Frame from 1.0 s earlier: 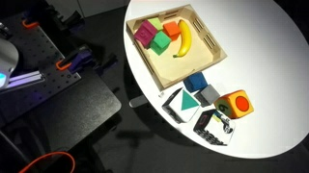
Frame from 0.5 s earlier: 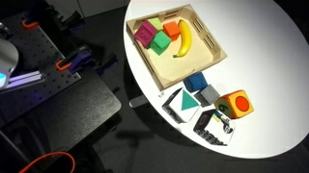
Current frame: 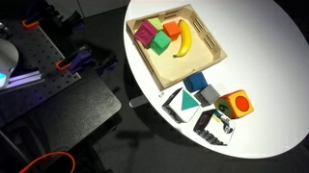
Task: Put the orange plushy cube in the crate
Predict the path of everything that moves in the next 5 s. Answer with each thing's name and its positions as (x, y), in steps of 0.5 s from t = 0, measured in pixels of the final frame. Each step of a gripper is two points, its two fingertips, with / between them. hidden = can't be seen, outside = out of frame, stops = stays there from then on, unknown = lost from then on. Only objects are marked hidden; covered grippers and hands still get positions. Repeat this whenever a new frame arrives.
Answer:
gripper: outside outside outside outside outside outside outside outside (228, 23)/outside (233, 55)/(220, 29) (234, 78)/(224, 54)

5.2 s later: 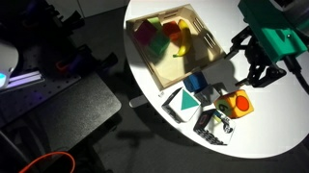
orange plush cube: (234, 104) (234, 104) (234, 104) (234, 104) (233, 104) (233, 104) (237, 99) (248, 84) (246, 56) (228, 35) (212, 39)
gripper: (237, 85)/(226, 60) (242, 100)/(231, 75) (245, 110)/(233, 85) (244, 112)/(233, 89) (241, 114)/(230, 91) (240, 113)/(229, 92) (234, 100)/(230, 91) (249, 75)/(248, 74) (250, 44)/(250, 43) (228, 23)/(228, 23) (204, 16)/(201, 12)

